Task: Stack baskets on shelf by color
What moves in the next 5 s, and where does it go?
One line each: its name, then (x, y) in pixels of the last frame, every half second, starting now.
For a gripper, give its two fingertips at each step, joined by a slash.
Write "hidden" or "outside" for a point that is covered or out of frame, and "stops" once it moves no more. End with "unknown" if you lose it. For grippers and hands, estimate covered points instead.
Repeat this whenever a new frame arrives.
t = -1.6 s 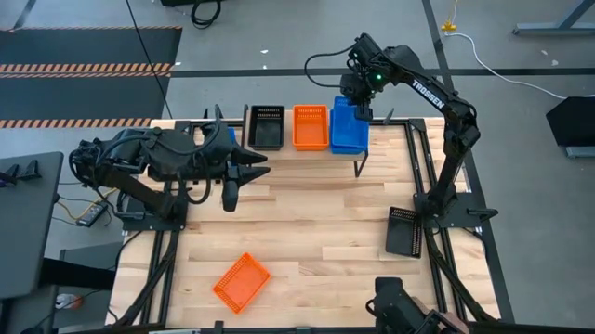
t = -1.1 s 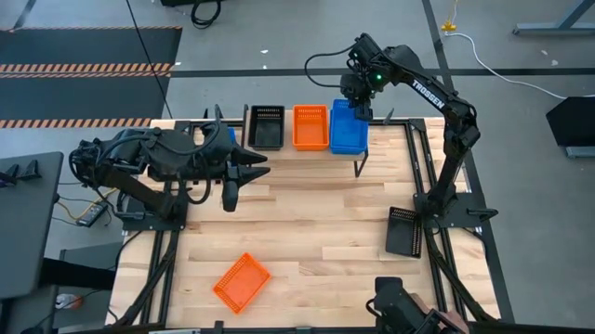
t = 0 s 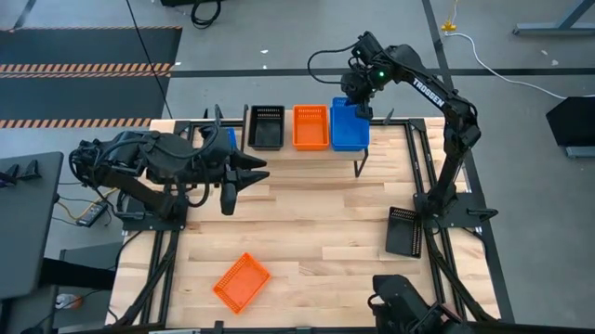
robot's left gripper: (267, 164)/(270, 174) (267, 164)/(270, 174) (267, 165)/(269, 174) (266, 165)/(269, 175) (266, 165)/(269, 175) (265, 169)/(267, 179) (248, 171)/(252, 179) (251, 203)/(250, 212) (224, 250)/(217, 259) (213, 293)/(204, 303) (221, 299)/(212, 311)
robot's right gripper: (345, 106)/(345, 105) (345, 112)/(345, 110) (344, 111)/(345, 105) (347, 119)/(346, 107) (349, 117)/(349, 104) (352, 123)/(354, 110) (347, 140)/(350, 129) (347, 173)/(350, 161) (350, 216)/(356, 204) (368, 271)/(376, 258) (388, 291)/(393, 275)

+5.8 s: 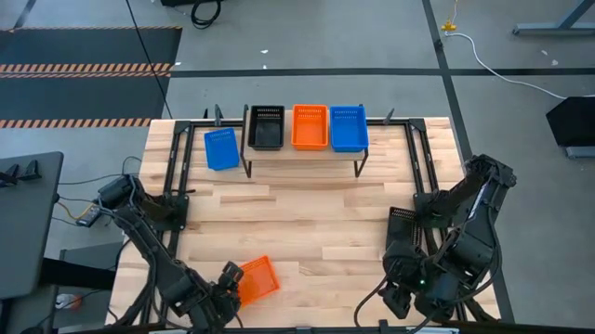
orange plastic basket: (251, 282) (257, 277) (267, 268) (284, 241) (310, 185) (310, 127) (313, 120) stops
robot's left gripper: (237, 293)/(229, 306) (236, 285)/(226, 295) (238, 279)/(230, 286) (269, 274)/(268, 275) (297, 217)/(297, 218) (301, 152)/(301, 153) (306, 145)/(306, 146) (304, 138)/(304, 139) (306, 135)/(306, 136) (304, 137)/(305, 143) (301, 136)/(303, 146)
robot's right gripper: (379, 293)/(386, 280) (379, 300)/(386, 286) (380, 299)/(387, 286) (380, 298)/(386, 284) (377, 295)/(383, 281) (361, 278)/(369, 266) (348, 262)/(356, 249) (339, 256)/(348, 244) (337, 260)/(345, 249) (341, 268)/(349, 256) (341, 266)/(348, 252)

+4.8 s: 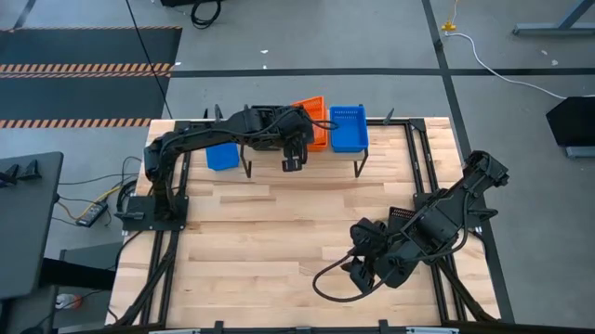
orange plastic basket: (310, 122) (310, 122) (311, 122) (311, 124) (310, 125) (304, 129) stops
robot's left gripper: (301, 137)/(302, 146) (305, 135)/(306, 144) (315, 137)/(317, 146) (314, 140)/(314, 142) (306, 136)/(306, 137) (304, 136)/(304, 141) (291, 134)/(292, 139) (272, 144)/(273, 147) (242, 132)/(243, 135) (226, 158)/(229, 163) (219, 163)/(224, 171)
robot's right gripper: (342, 267)/(349, 254) (341, 265)/(347, 251) (340, 264)/(347, 251) (340, 269)/(347, 256) (341, 269)/(347, 255) (339, 266)/(346, 253) (339, 262)/(346, 249) (329, 241)/(338, 230) (332, 223)/(340, 211) (365, 183)/(370, 171) (377, 167)/(384, 158)

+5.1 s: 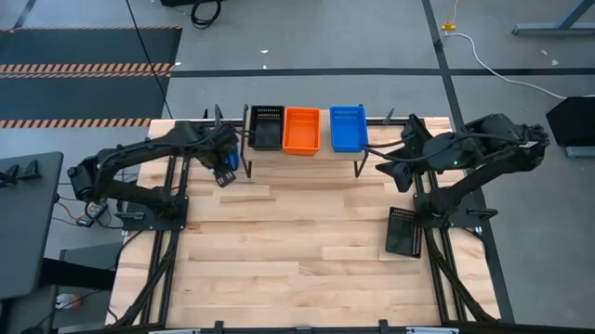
blue plastic basket: (221, 148) (221, 148) (221, 148) (221, 148) (221, 148) (222, 148) (223, 146) (224, 145) (223, 145) (223, 147) (219, 129)
robot's left gripper: (222, 162)/(227, 171) (219, 168)/(223, 178) (216, 169)/(219, 179) (217, 161)/(221, 171) (219, 164)/(223, 174) (219, 167)/(221, 174) (219, 171)/(219, 172) (221, 159)/(221, 161) (213, 153)/(215, 166) (214, 165)/(214, 171) (217, 154)/(217, 154)

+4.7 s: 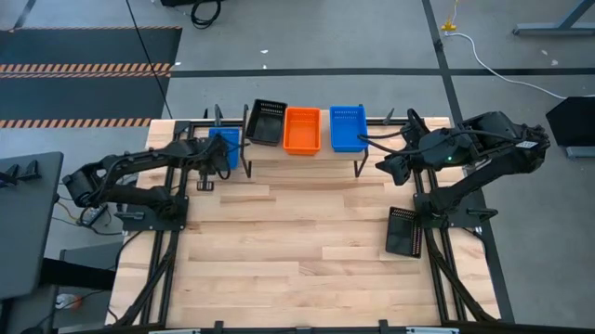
blue plastic basket: (223, 148) (216, 116) (231, 97) (277, 110) (312, 148) (316, 161) (321, 163) (325, 161) (332, 153) (345, 128) (351, 119)
robot's left gripper: (214, 166)/(214, 167) (213, 146)/(213, 146) (224, 115)/(224, 115) (266, 135)/(266, 136) (286, 167)/(285, 168) (288, 175)/(288, 176) (292, 176)/(291, 177) (306, 169)/(303, 175) (303, 140)/(300, 158) (281, 130)/(283, 147) (283, 138)/(285, 153)
robot's right gripper: (376, 166)/(385, 159) (376, 163)/(385, 156) (376, 164)/(384, 155) (371, 153)/(379, 145) (371, 131)/(379, 124) (337, 147)/(343, 142) (329, 154)/(334, 149) (337, 152)/(337, 152) (342, 143)/(342, 143) (351, 111)/(351, 111) (355, 99)/(355, 99)

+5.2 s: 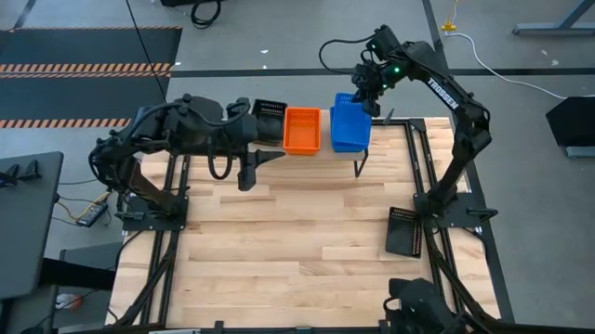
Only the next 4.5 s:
black plastic basket: (266, 122) (266, 122) (266, 122) (266, 122) (266, 122) (266, 122) (262, 128) (260, 131) stops
robot's left gripper: (283, 138)/(285, 153) (282, 132)/(285, 146) (260, 117)/(264, 130) (259, 117)/(261, 128) (265, 120)/(267, 130) (264, 120)/(266, 130) (260, 128)/(263, 137) (245, 141)/(248, 150) (248, 133)/(252, 142) (269, 101)/(274, 112)
robot's right gripper: (352, 102)/(352, 102) (350, 106)/(350, 105) (348, 108)/(348, 101) (353, 101)/(355, 92) (376, 122)/(380, 113) (383, 141)/(387, 132) (384, 158)/(386, 149) (385, 157)/(387, 147) (385, 157)/(387, 148) (386, 197)/(390, 188)

